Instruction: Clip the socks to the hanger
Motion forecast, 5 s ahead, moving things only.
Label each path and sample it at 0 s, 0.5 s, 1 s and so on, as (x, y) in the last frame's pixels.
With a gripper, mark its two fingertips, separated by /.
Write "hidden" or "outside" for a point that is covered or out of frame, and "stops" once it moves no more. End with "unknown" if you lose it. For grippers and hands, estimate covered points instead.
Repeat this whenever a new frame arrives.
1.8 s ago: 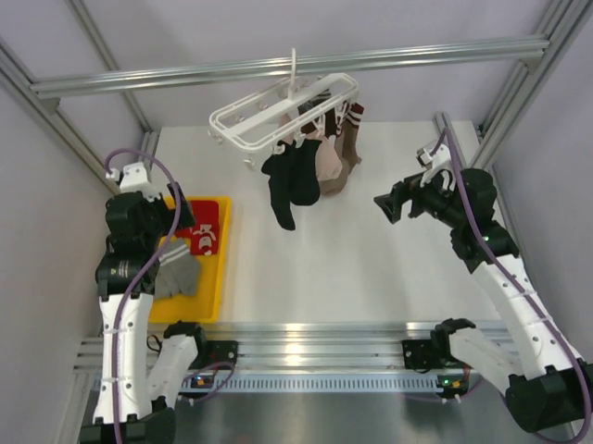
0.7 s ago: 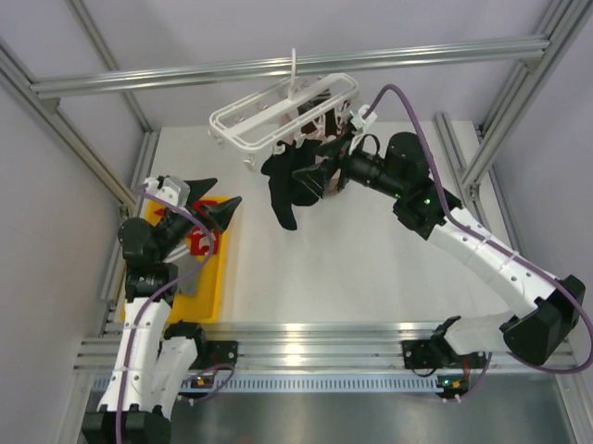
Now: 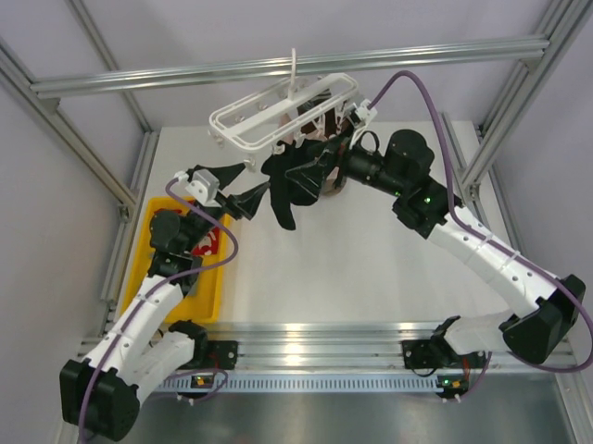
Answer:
robot's left gripper: (247, 164)/(268, 181) (245, 157)/(264, 171) (253, 162)/(259, 167) (255, 165)/(261, 169) (257, 166)/(262, 170) (258, 166)/(263, 170) (258, 166)/(263, 171) (254, 165)/(263, 173) (225, 175)/(244, 185) (235, 171)/(256, 186) (243, 153)/(258, 163)
robot's right gripper: (286, 172)/(306, 151) (272, 177)/(296, 153) (266, 179)/(287, 154) (260, 174)/(273, 152) (253, 181)/(265, 160) (252, 174)/(264, 155) (249, 166)/(259, 152) (250, 162)/(255, 156) (252, 153)/(256, 149) (251, 154)/(254, 153) (251, 155)/(254, 153)

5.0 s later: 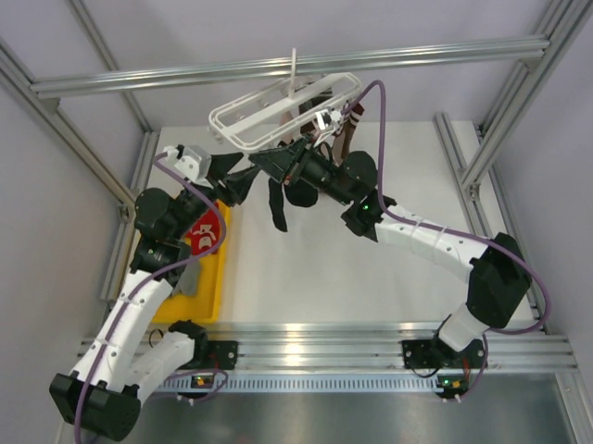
white clip hanger: (285, 110) (285, 109) (286, 108) (289, 108) (294, 107) (299, 107) (304, 106) (314, 104) (321, 104) stops
grey sock with white stripes: (183, 267) (183, 267) (183, 267) (183, 267) (183, 267) (183, 267) (183, 267) (183, 267) (185, 265) (181, 248) (185, 250)
grey sock with white stripes: (164, 276) (164, 276) (164, 276) (164, 276) (164, 276) (164, 276) (164, 276) (164, 276) (167, 273) (166, 258) (171, 260)
robot's left gripper: (243, 153)/(258, 164) (250, 155)/(254, 159) (251, 157)/(255, 161) (223, 162)/(243, 169) (183, 203)/(205, 199) (169, 234)/(185, 231) (168, 256)/(182, 250) (170, 255)/(183, 249) (174, 246)/(175, 246) (169, 223)/(169, 223) (179, 229)/(180, 229)
robot's right gripper: (251, 155)/(254, 154) (250, 152)/(253, 150) (250, 151)/(250, 150) (249, 149)/(249, 148) (251, 151)/(252, 151) (255, 152)/(256, 152) (258, 152)/(258, 152) (265, 148)/(266, 148) stops

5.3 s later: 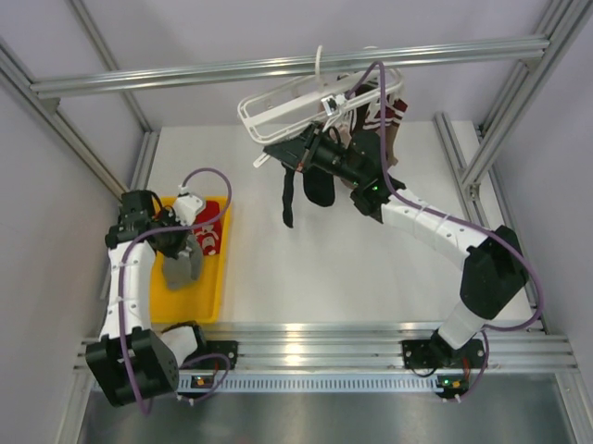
grey sock with white stripes: (190, 256) (193, 275) (193, 275) (193, 275) (190, 270) (188, 254) (188, 253) (189, 256) (189, 257) (189, 251) (189, 245)
grey sock with white stripes: (176, 267) (178, 270) (178, 270) (178, 270) (181, 269) (191, 266) (193, 265) (193, 268) (193, 268) (194, 261) (195, 250)
robot's left gripper: (185, 247)/(185, 247) (194, 250)/(200, 258) (198, 257)/(207, 265) (205, 261)/(208, 264) (207, 266)/(207, 266) (196, 241)/(196, 241) (199, 231)/(199, 231) (199, 242)/(203, 244) (198, 244)/(205, 246) (198, 235)/(198, 235) (196, 233)/(196, 233)

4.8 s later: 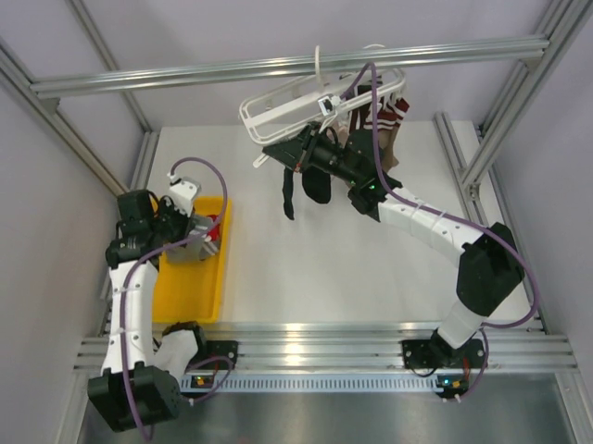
grey sock with white stripes: (190, 239) (186, 259) (190, 270) (192, 275) (188, 262) (199, 230) (229, 222) (244, 216) (249, 203) (251, 200) (250, 207)
grey sock with white stripes: (196, 248) (193, 254) (187, 263) (185, 268) (186, 264) (187, 256) (187, 266) stops
robot's left gripper: (194, 226)/(194, 226) (190, 245)/(190, 245) (188, 257)/(198, 260) (194, 272)/(196, 272) (185, 252)/(185, 252) (196, 196)/(196, 196) (240, 191)/(240, 191) (249, 188)/(249, 188) (253, 182)/(253, 182) stops

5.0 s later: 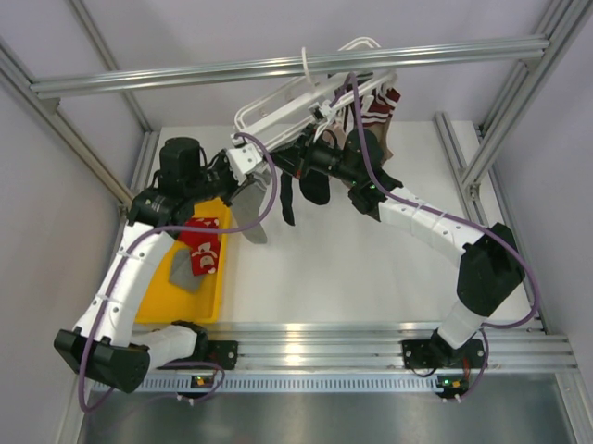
white clip hanger: (314, 100) (309, 99) (302, 103) (301, 105) (299, 106) (298, 107) (299, 107) (299, 107) (300, 109) (313, 114) (344, 105)
grey sock with white stripes: (250, 207) (253, 201) (257, 205) (258, 209) (258, 207) (259, 206) (262, 200) (262, 203) (264, 197) (301, 216) (338, 206)
robot's left gripper: (254, 179)/(254, 179) (257, 176)/(257, 176) (256, 177)/(257, 178) (259, 179)/(260, 181) (251, 175)/(262, 184) (197, 164)/(212, 166) (210, 143)/(225, 153) (225, 128)/(239, 141) (237, 135)/(240, 138) (272, 152)/(275, 157) (308, 173)/(310, 177)
robot's right gripper: (265, 155)/(265, 154) (263, 158)/(267, 154) (265, 158)/(270, 153) (263, 161)/(270, 153) (270, 156)/(270, 156) (278, 157)/(284, 148) (304, 147)/(313, 139) (310, 147)/(319, 138) (310, 147)/(320, 135) (318, 147)/(328, 135) (348, 132)/(355, 125)

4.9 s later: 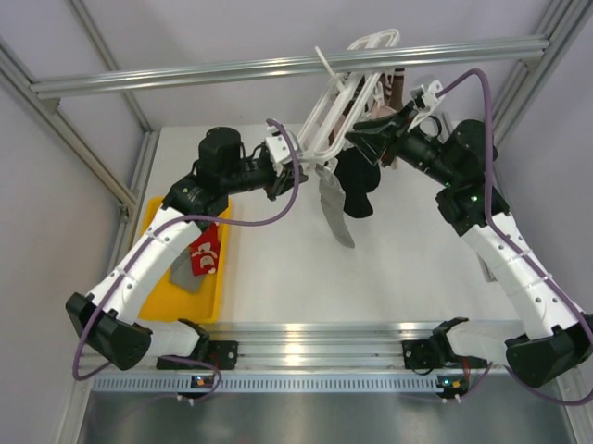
white clip hanger: (346, 105) (334, 111) (339, 116) (344, 112) stops
grey sock with white stripes: (335, 205) (360, 209) (370, 194) (370, 202) stops
robot's left gripper: (305, 172)/(307, 177) (312, 173)/(314, 178) (341, 175)/(343, 181) (340, 177)/(342, 183) (346, 178)/(348, 183) (348, 179)/(350, 184) (346, 180)/(348, 186) (337, 183)/(346, 205) (236, 205)/(255, 215) (177, 245)/(195, 249) (173, 281)/(191, 286)
robot's right gripper: (345, 133)/(352, 126) (371, 130)/(381, 123) (380, 126)/(395, 115) (373, 162)/(383, 153) (350, 177)/(362, 164) (343, 173)/(356, 163) (351, 169)/(352, 168) (353, 166)/(354, 165) (355, 165)/(355, 164) (351, 166)/(351, 165) (348, 166)/(349, 166)

